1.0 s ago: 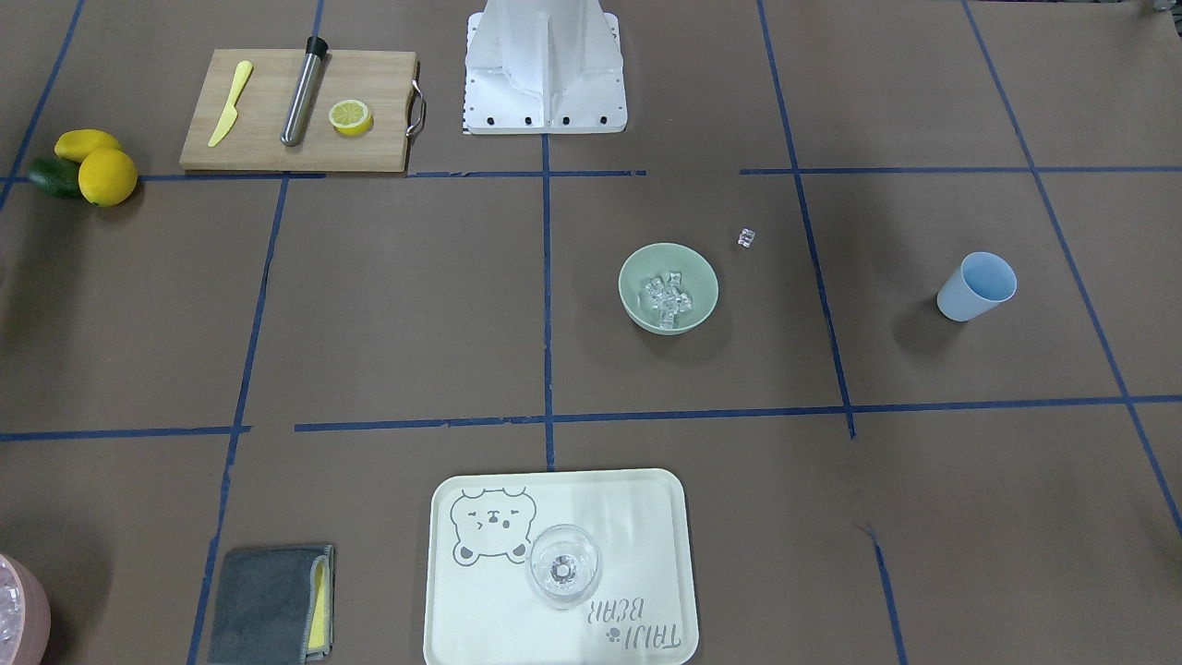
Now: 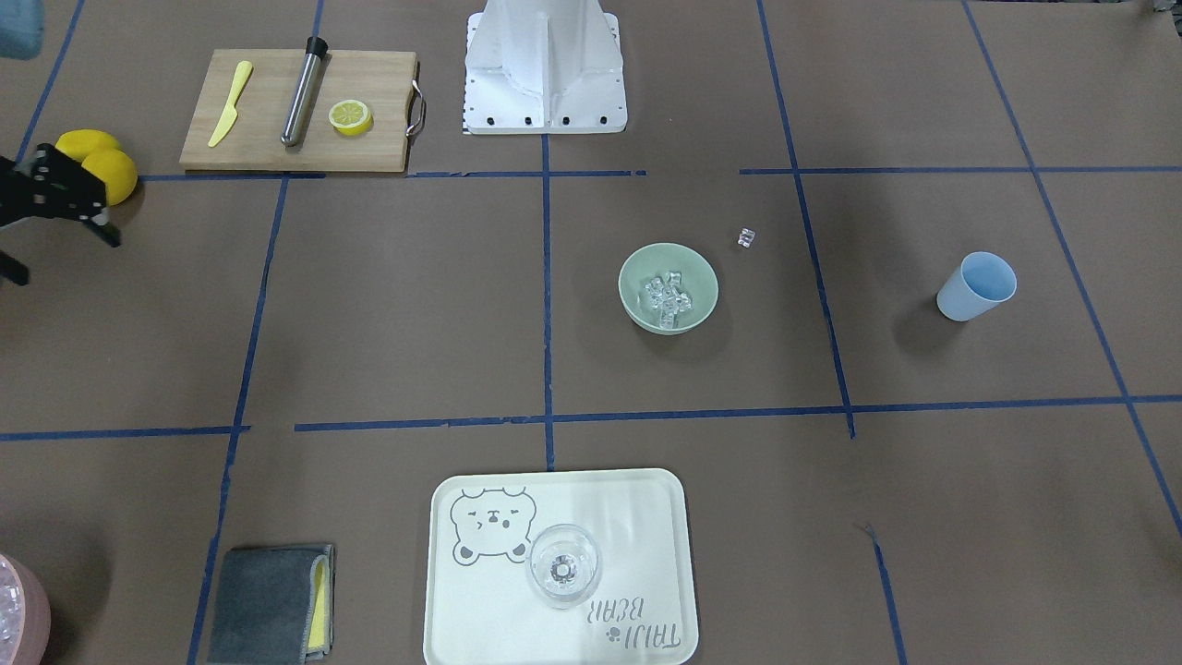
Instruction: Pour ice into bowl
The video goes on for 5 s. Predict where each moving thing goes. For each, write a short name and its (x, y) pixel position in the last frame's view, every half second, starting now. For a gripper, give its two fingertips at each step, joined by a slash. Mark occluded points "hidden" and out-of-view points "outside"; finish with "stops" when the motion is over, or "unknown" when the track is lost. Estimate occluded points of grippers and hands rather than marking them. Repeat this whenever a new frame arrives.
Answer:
green bowl with ice: (669, 288) (669, 288) (669, 288) (669, 288) (671, 293) (673, 297) (633, 299) (551, 298) (469, 297) (354, 295) (239, 292)
robot's right gripper: (109, 243)/(23, 278) (387, 242)/(310, 266) (578, 261)/(506, 272) (636, 286)/(570, 291) (651, 306)/(594, 312) (628, 311)/(621, 312) (632, 302)/(629, 303) (566, 303)/(563, 304) (415, 313)/(412, 314) (257, 303)/(254, 304) (129, 288)/(126, 289)

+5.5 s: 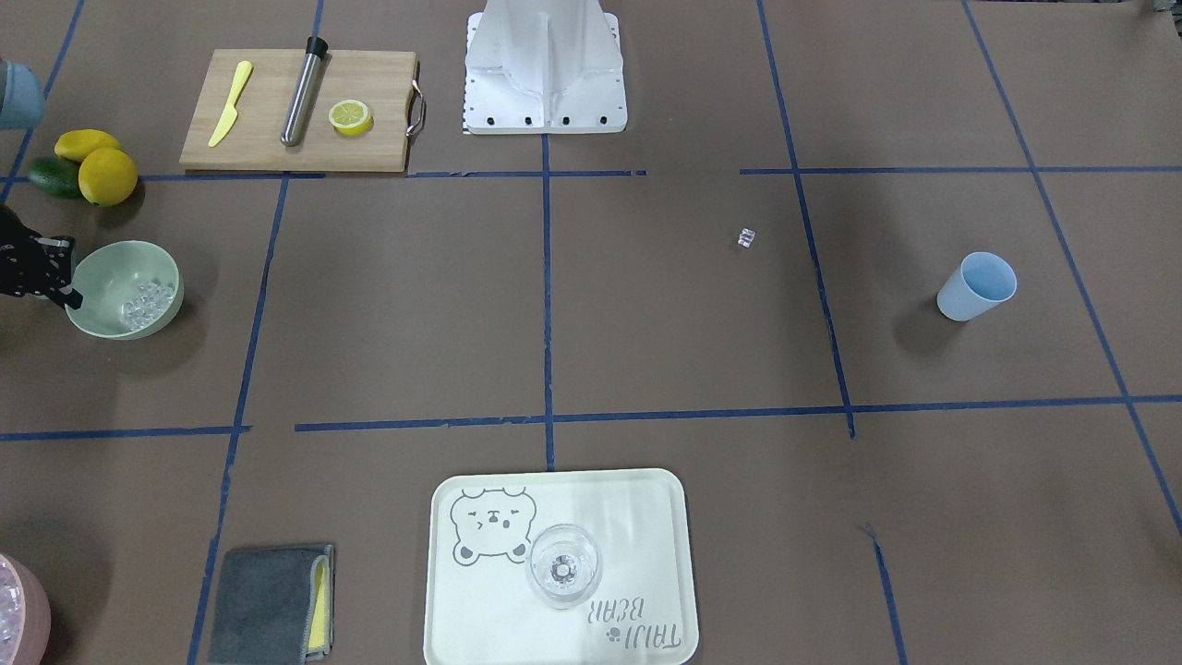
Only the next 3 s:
robot's right gripper: (78, 306)/(75, 307) (76, 311)/(71, 312) (65, 306)/(5, 320) outside outside outside outside

